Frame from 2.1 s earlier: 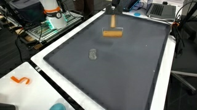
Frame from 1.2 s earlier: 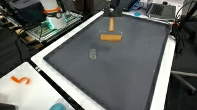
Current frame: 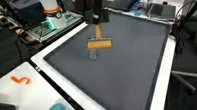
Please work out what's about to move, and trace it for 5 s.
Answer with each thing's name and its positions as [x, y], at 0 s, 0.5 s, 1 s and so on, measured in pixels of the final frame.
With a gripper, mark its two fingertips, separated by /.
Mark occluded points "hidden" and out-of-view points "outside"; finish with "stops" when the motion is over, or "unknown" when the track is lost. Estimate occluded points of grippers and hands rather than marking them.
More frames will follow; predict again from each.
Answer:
wooden hand roller: [99, 38] [96, 40] [96, 40] [93, 44] [90, 46] [87, 49] [84, 51] [84, 51] [85, 50] [87, 47] [89, 42]
gripper: [96, 24]/[97, 21] [91, 26]/[92, 22] [91, 28]/[92, 24] [85, 34]/[86, 28] [77, 42]/[78, 34] [74, 44]/[74, 35] [70, 46]/[71, 37] [70, 46]/[71, 37] [71, 46]/[71, 37] [76, 42]/[76, 34] [81, 35]/[80, 29]

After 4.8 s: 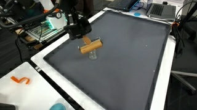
wooden hand roller: [90, 44] [90, 39] [96, 34] [101, 28] [102, 24] [103, 20] [104, 18] [105, 17] [104, 21] [101, 32] [97, 40]
gripper: [80, 38]/[79, 31] [84, 31]/[82, 25] [92, 24]/[91, 19] [99, 16]/[98, 13] [99, 11]/[99, 8] [101, 5]/[101, 4] [103, 1]/outside outside [101, 7]/[103, 6] [99, 23]/[100, 20] [95, 30]/[97, 27]

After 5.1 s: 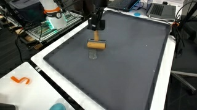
wooden hand roller: [96, 41] [95, 43] [94, 44] [94, 45] [94, 46] [93, 47] [92, 48] [91, 49] [87, 53] [83, 58] [83, 59]
gripper: [94, 30]/[96, 28] [92, 32]/[95, 30] [92, 33]/[94, 31] [92, 34]/[95, 32] [92, 35]/[95, 33] [91, 36]/[94, 34] [90, 37]/[94, 35] [88, 39]/[92, 36] [85, 41]/[90, 38] [80, 47]/[85, 44] [79, 48]/[85, 44]

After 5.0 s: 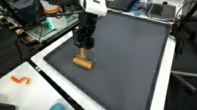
wooden hand roller: [83, 59] [84, 53] [89, 39] [95, 24] [100, 22] [105, 23] [109, 23] [112, 23] [115, 23] [115, 24] [115, 25]
gripper: [79, 48]/[85, 44] [80, 39]/[86, 37] [83, 21]/[89, 21] [92, 4]/[94, 6] outside/[102, 1] [107, 5]/[107, 6] [108, 9]/[109, 10] [110, 8]/[111, 9] [115, 7]/[115, 8] [118, 6]/[118, 8] [118, 7]/[118, 8]

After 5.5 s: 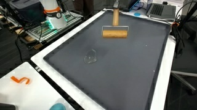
wooden hand roller: [115, 26] [109, 27] [103, 28] [96, 32] [92, 35] [89, 36] [81, 40] [77, 41] [78, 42] stops
gripper: [115, 8]/[115, 9] [109, 7]/[110, 7] [100, 9]/[102, 8] [89, 15]/[92, 12] [85, 18]/[89, 14] [81, 23]/[85, 17] [67, 31]/[71, 23] [61, 33]/[64, 24] [58, 35]/[61, 24] [58, 36]/[61, 25] [61, 37]/[63, 26]

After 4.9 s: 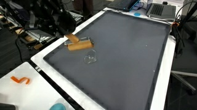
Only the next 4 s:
wooden hand roller: [78, 43] [81, 40] [83, 38] [81, 39] [80, 41] [80, 42] [79, 43] [82, 45] [87, 49]
gripper: [60, 37]/[62, 26] [66, 35]/[67, 25] [71, 32]/[71, 23] [72, 32]/[72, 25] [74, 33]/[72, 26] [76, 34]/[73, 28] [78, 35]/[75, 30] [82, 38]/[78, 33] [87, 41]/[83, 37]

